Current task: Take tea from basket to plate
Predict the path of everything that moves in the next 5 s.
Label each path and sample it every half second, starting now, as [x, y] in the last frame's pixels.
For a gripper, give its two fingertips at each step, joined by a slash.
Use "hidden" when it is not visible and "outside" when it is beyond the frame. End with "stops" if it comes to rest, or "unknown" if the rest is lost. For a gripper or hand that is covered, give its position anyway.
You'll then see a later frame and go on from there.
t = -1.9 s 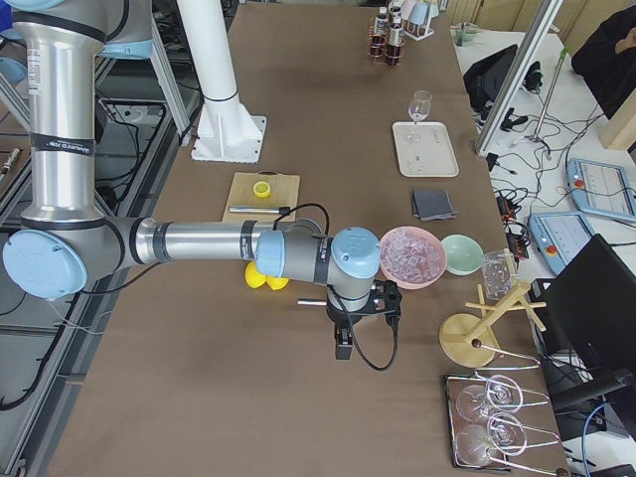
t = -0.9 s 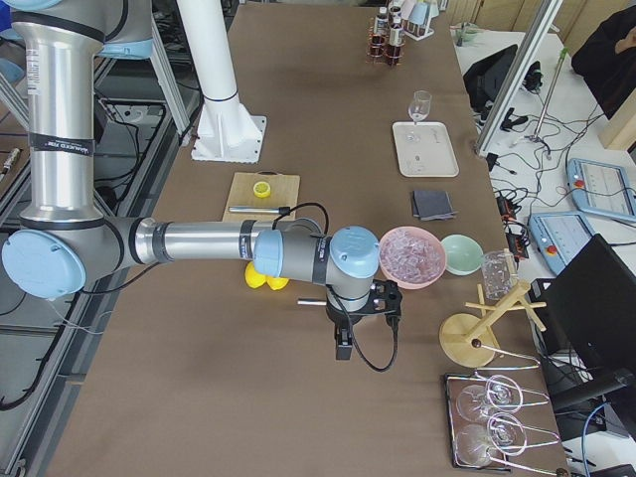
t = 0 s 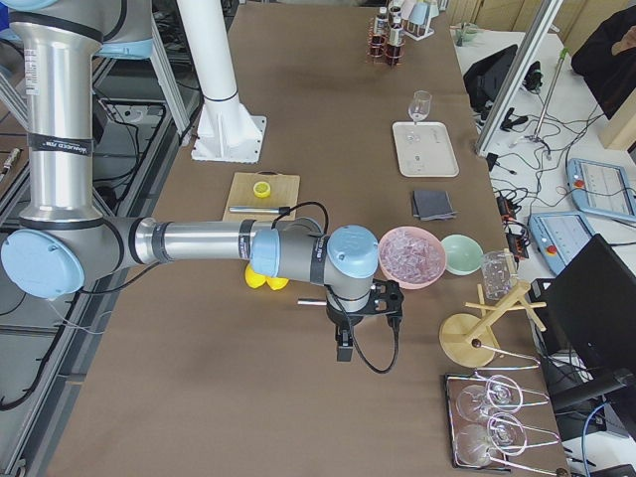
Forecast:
robot's right gripper: [342, 317]/[343, 354] [344, 317]/[345, 354] [347, 314]/[349, 351] [349, 307]/[351, 345] [344, 302]/[345, 339] [343, 296]/[344, 332] [342, 287]/[344, 323] [342, 283]/[344, 319] stops

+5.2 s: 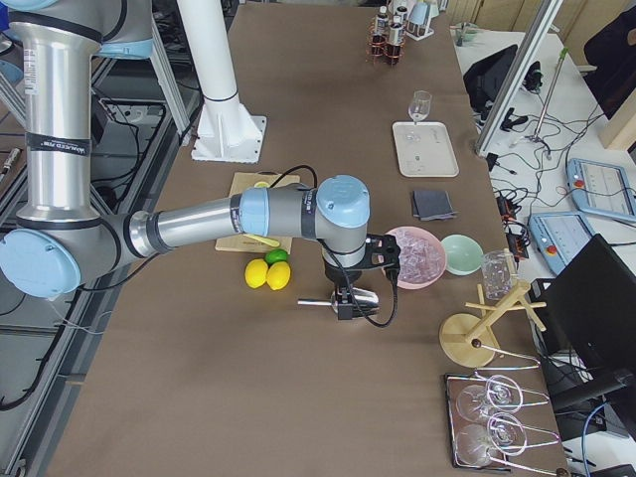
copper wire basket: [385, 41] [380, 31] [376, 22] [373, 19] [374, 28] [374, 38] [372, 51] [368, 65] [360, 82] [350, 101] [338, 117]
tea bottle with white cap: [394, 41] [390, 32] [387, 24] [385, 21] [387, 31] [388, 41] [385, 54] [381, 68] [373, 87] [365, 106] [354, 121]
tea bottle with white cap: [380, 33] [374, 24] [368, 14] [365, 11] [366, 21] [366, 31] [364, 43] [360, 57] [351, 76] [346, 87] hidden
tea bottle with white cap: [396, 31] [391, 22] [386, 13] [383, 10] [383, 19] [384, 29] [384, 40] [380, 53] [369, 71] [358, 87] [348, 99]
robot's left gripper: outside outside outside outside outside outside outside/[383, 0] [383, 16]/[378, 17] [371, 37]/[365, 38] [359, 54]/[353, 56] [348, 70]/[343, 72]
robot's right gripper: [342, 279]/[345, 315] [343, 277]/[345, 313] [343, 276]/[346, 311] [345, 264]/[347, 300] [351, 227]/[356, 260] [355, 217]/[364, 246] [362, 209]/[370, 238] [368, 192]/[378, 218] [375, 166]/[388, 191] [379, 135]/[395, 158] [377, 137]/[396, 158]

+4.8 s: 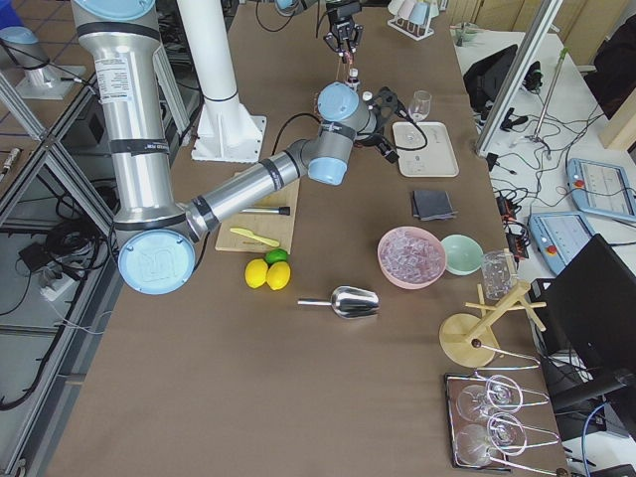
tea bottle with white cap: [358, 118] [345, 127] [352, 125] [357, 122] [356, 117] [357, 120] stops
tea bottle with white cap: hidden [322, 113] [332, 108] [340, 103] [339, 100] [337, 106] [335, 111] stops
tea bottle with white cap: [350, 95] [345, 106] [356, 100] [363, 95] [362, 93] [358, 98] [354, 103] stops
robot's right gripper: [377, 135]/[395, 157] [377, 140]/[397, 160] [370, 139]/[389, 157] [360, 114]/[377, 132] [360, 109]/[376, 126] [359, 108]/[376, 126] [366, 95]/[382, 112] [362, 92]/[377, 108] stops

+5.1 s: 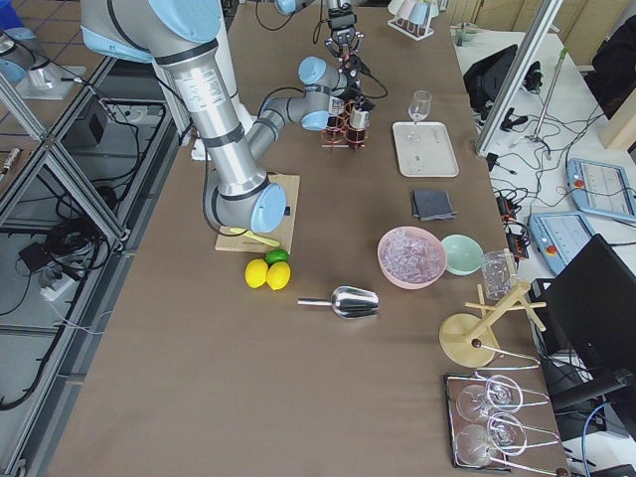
copper wire basket: [345, 120] [345, 120] [345, 120] [345, 120] [345, 120] [346, 120] [347, 120] [348, 119] [360, 102] [371, 85] [374, 64]
tea bottle with white cap: [358, 123] [358, 123] [358, 123] [360, 115] [362, 105] [373, 102] [387, 102] [401, 102] [423, 98] [442, 96] [442, 113]
tea bottle with white cap: [335, 113] [335, 113] [335, 113] [335, 112] [336, 112] [336, 111] [337, 111] [337, 111] [350, 94] [362, 77] [367, 56]
tea bottle with white cap: [354, 103] [354, 103] [354, 103] [354, 103] [354, 103] [355, 103] [356, 103] [358, 103] [370, 87] [380, 70] [382, 49]
robot's left gripper: [351, 72]/[345, 73] [351, 72]/[345, 73] [351, 72]/[345, 73] [351, 72]/[345, 73] [350, 72]/[344, 73] [350, 72]/[344, 73] [351, 71]/[345, 72] [355, 66]/[349, 67] [363, 54]/[357, 55] [378, 31]/[372, 32] [386, 12]/[381, 13]
robot's right gripper: [359, 92]/[373, 107] [361, 96]/[370, 106] [364, 99]/[369, 104] [369, 89]/[374, 94] [369, 77]/[374, 82] [381, 69]/[387, 75] [401, 76]/[407, 82] [414, 68]/[420, 75] [427, 57]/[433, 64] [457, 61]/[462, 68] [448, 82]/[453, 88]

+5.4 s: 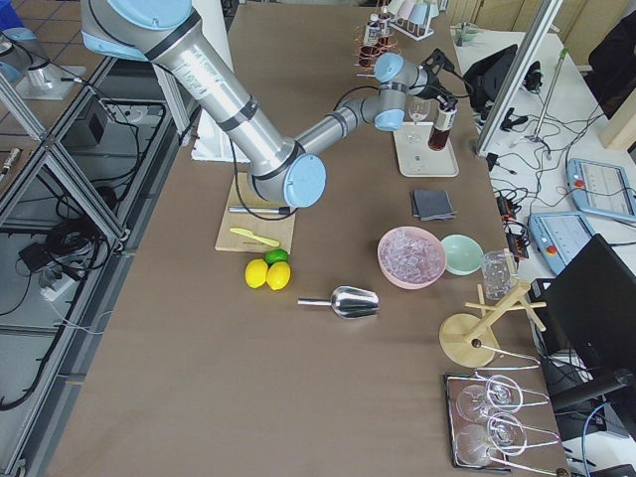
copper wire basket: [377, 49] [380, 43] [383, 37] [385, 34] [383, 36] [386, 37] [383, 40] stops
tea bottle with white cap: [442, 125] [439, 131] [436, 138] [434, 142] stops
tea bottle with white cap: [370, 41] [373, 35] [376, 29] [378, 26] [377, 28] [379, 30] stops
tea bottle with white cap: [384, 33] [387, 28] [390, 23] [392, 21] [391, 23] [393, 25] stops
robot's left gripper: [388, 3]/[382, 4] outside outside outside outside outside outside stops
robot's right gripper: [450, 96]/[455, 102] [447, 109]/[451, 115] [443, 115]/[448, 120] [443, 116]/[447, 121] [441, 116]/[446, 121] [439, 111]/[448, 123] [440, 94]/[452, 110] [421, 97]/[433, 115] [414, 154]/[423, 175] [386, 230]/[397, 253] [362, 277]/[366, 309]

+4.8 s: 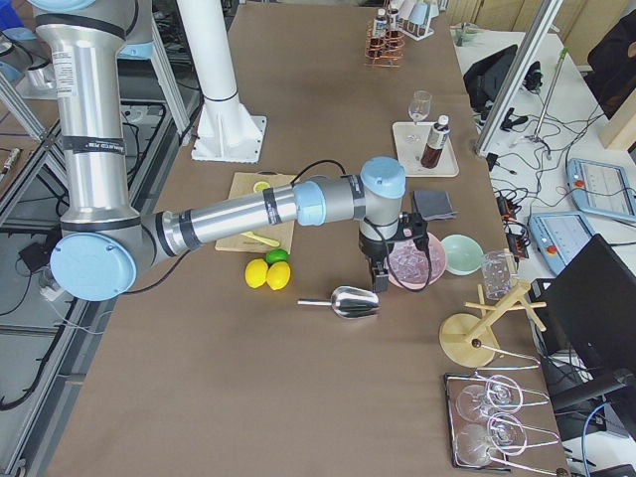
robot's left gripper: [390, 0]/[385, 1] [389, 2]/[385, 3] [389, 3]/[383, 4] [394, 1]/[379, 1] outside outside outside outside outside/[376, 3] outside/[374, 7] [367, 0]/[367, 7]
robot's right gripper: [369, 262]/[376, 292] [354, 288]/[356, 321] [351, 295]/[352, 329] [347, 304]/[345, 339] [347, 308]/[344, 344] [347, 304]/[342, 340] [346, 304]/[341, 340] [343, 308]/[337, 344] stops

